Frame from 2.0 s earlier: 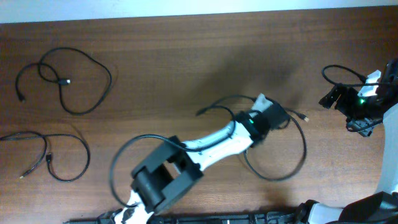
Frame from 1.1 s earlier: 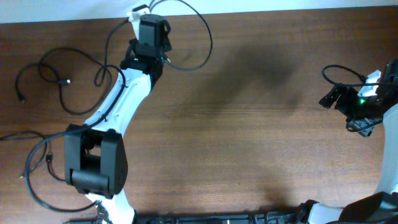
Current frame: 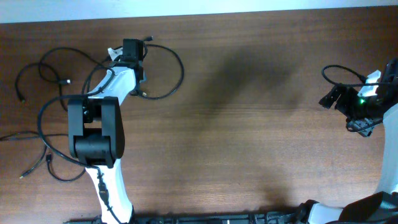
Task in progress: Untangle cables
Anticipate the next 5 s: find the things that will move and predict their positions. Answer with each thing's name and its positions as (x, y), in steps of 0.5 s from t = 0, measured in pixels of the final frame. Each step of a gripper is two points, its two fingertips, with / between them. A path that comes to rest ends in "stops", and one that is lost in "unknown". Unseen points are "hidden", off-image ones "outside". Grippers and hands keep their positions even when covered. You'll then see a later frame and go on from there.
coiled black cable: (152, 69) (141, 72) stops
black cable with small loop: (63, 80) (63, 80) (63, 80) (63, 79) (56, 78) (49, 77) stops
robot's left gripper: (123, 79)/(127, 77) (103, 59)/(131, 47) (94, 87)/(109, 79) (107, 97)/(107, 97) (76, 105)/(76, 105) (84, 74)/(84, 74) (95, 66)/(95, 66) (71, 122)/(107, 109) (77, 142)/(113, 128) (71, 165)/(109, 152) (78, 185)/(116, 174)

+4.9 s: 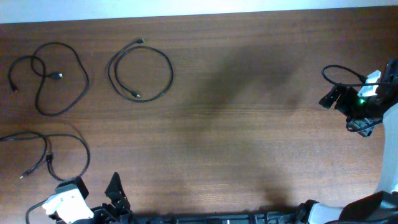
robot's left gripper: (79, 183)/(117, 172) (75, 195)/(114, 185) (68, 190)/(108, 179) (82, 142)/(116, 133) (93, 133)/(124, 125) (97, 136)/(129, 129) stops
robot's right gripper: (320, 102)/(346, 121) (320, 102)/(346, 121) (320, 102)/(346, 121) (320, 102)/(346, 121) (320, 102)/(346, 121) (320, 102)/(346, 121) (320, 102)/(346, 121) (321, 102)/(346, 121) (292, 104)/(324, 111) (304, 137)/(341, 136) (287, 129)/(317, 127)

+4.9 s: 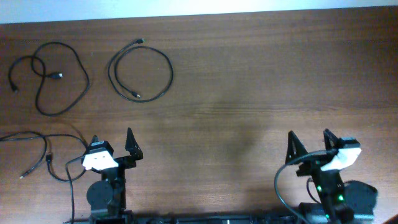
robot's right gripper: (290, 131)/(322, 130) (284, 124)/(314, 123) (287, 123)/(317, 123) (288, 123)/(320, 123) stops

